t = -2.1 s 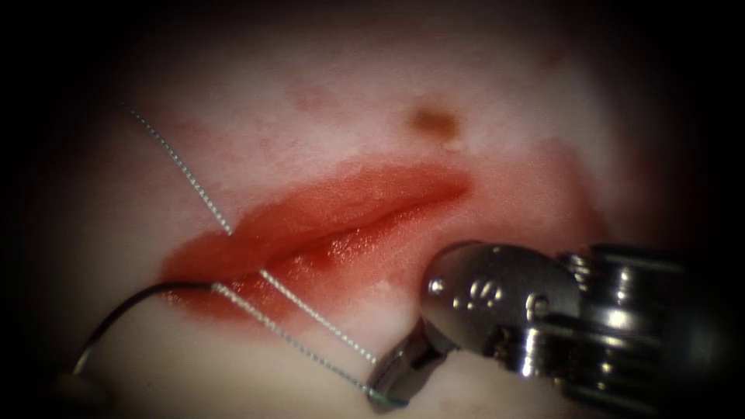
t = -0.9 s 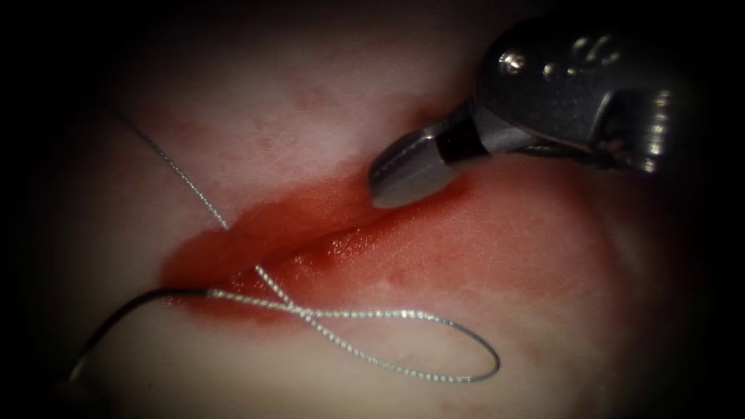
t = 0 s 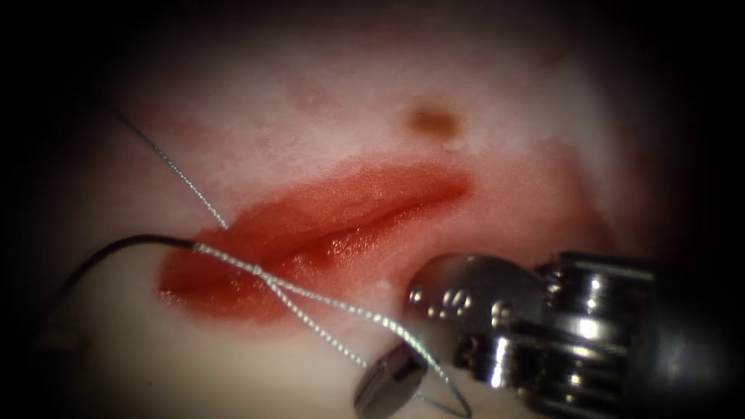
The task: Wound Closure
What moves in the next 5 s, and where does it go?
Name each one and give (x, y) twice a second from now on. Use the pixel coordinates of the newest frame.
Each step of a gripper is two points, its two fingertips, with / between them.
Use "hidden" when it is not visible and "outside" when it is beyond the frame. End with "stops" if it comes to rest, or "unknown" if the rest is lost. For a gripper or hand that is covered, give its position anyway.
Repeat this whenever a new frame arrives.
curved suture needle: (87, 287) (58, 253) (34, 230) (21, 222) (17, 222) (44, 245) (88, 283) (95, 276) stops
braided suture thread: (309, 289) (350, 300) (363, 300) (357, 297) (383, 265) (402, 250) (402, 260) (402, 254) stops
left gripper: (72, 333)/(70, 343) outside outside outside outside outside (86, 348)/(84, 357) (98, 338)/(95, 349) stops
right gripper: (359, 405)/(368, 416) outside outside outside outside outside (516, 417)/(520, 417) (297, 375)/(299, 388) (281, 309)/(278, 328) (308, 276)/(296, 314) (290, 270)/(276, 322)

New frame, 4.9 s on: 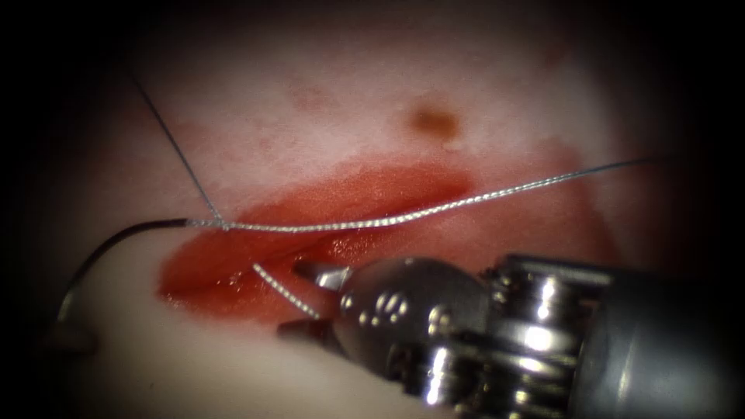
braided suture thread: (402, 253) (402, 250) (402, 246) (398, 237) (396, 232) stops
right gripper: (294, 268)/(278, 331) (274, 277)/(269, 289) (328, 292)/(322, 307) (523, 321)/(518, 335) (670, 339)/(666, 351) (707, 346)/(702, 359) (701, 363)/(694, 386) (626, 385)/(613, 414) (419, 376)/(405, 416) (348, 322)/(343, 341) (311, 283)/(299, 315)

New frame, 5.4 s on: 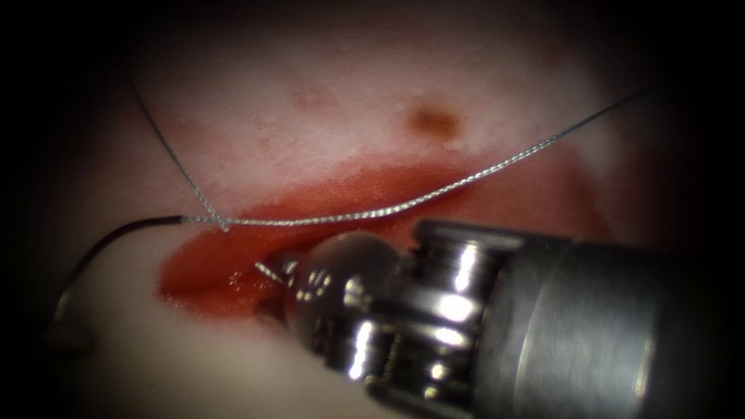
braided suture thread: (398, 230) (398, 230) (398, 233) (396, 230) (394, 234) (392, 237) (390, 239) (388, 242) stops
right gripper: (278, 257)/(256, 308) (269, 280)/(263, 294) (334, 303)/(328, 319) (536, 348)/(531, 364) outside outside outside outside outside (506, 384)/(487, 417) (407, 374)/(389, 417)

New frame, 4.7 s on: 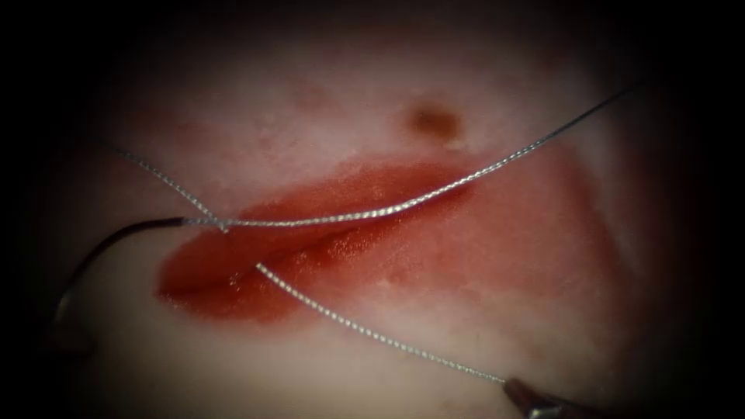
braided suture thread: (385, 244) (385, 244) (385, 244) (385, 244) (385, 244) (385, 243) (385, 241) (387, 239) (400, 237) (418, 254) (418, 267)
right gripper: (506, 384)/(487, 417) (378, 351)/(359, 404) (326, 313)/(308, 370) (306, 291)/(292, 335) (289, 265)/(275, 309) (276, 271)/(267, 298) (349, 307)/(343, 322) (494, 351)/(488, 368) (663, 384)/(658, 399) outside outside

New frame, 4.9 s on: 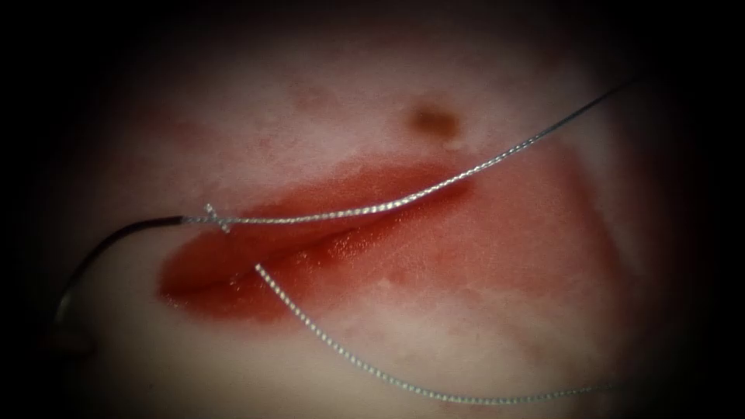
curved suture needle: (90, 274) (90, 274) (77, 256) (75, 250) (77, 250) (78, 251) stops
braided suture thread: (419, 268) (413, 264) (382, 234) (375, 224) (375, 221) (375, 221) (375, 221) (375, 221) (367, 217) (353, 207) (326, 199)
left gripper: (93, 340)/(91, 350) (93, 340)/(91, 350) (89, 315)/(87, 325) (91, 304)/(89, 314) (94, 301)/(91, 311) (95, 302)/(92, 312) (96, 304)/(94, 314) stops
right gripper: outside outside (495, 417)/(466, 417) (325, 324)/(287, 385) (203, 237)/(164, 334) (213, 201)/(186, 270) (215, 187)/(194, 233) (208, 194)/(193, 224) (201, 180)/(191, 198) (199, 145)/(191, 159) (206, 96)/(198, 110)

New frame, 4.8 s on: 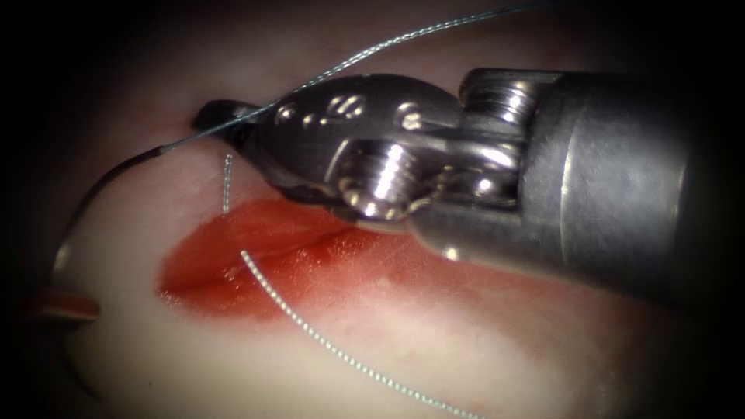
curved suture needle: (80, 255) (80, 255) (91, 255) (102, 256) (172, 281) (257, 296) (294, 289) (288, 282) (293, 285) (295, 286) (301, 290)
braided suture thread: (341, 196) (303, 204) (305, 206) (307, 209) (312, 214) (318, 221) stops
left gripper: (99, 307)/(97, 318) (99, 307)/(97, 318) (110, 308)/(107, 319) (121, 309)/(118, 320) (202, 333)/(196, 346) (293, 358)/(286, 375) (333, 369)/(326, 388) (337, 368)/(330, 388) (342, 374)/(335, 394) (336, 362)/(323, 399) (295, 291)/(258, 416)
right gripper: (201, 108)/(193, 122) (214, 78)/(206, 92) (243, 143)/(217, 196) (272, 208)/(228, 300) (322, 237)/(276, 334) (351, 208)/(316, 285) (341, 179)/(309, 241) (305, 176)/(278, 225) (287, 175)/(263, 216) (274, 176)/(252, 213) (269, 182)/(255, 206)

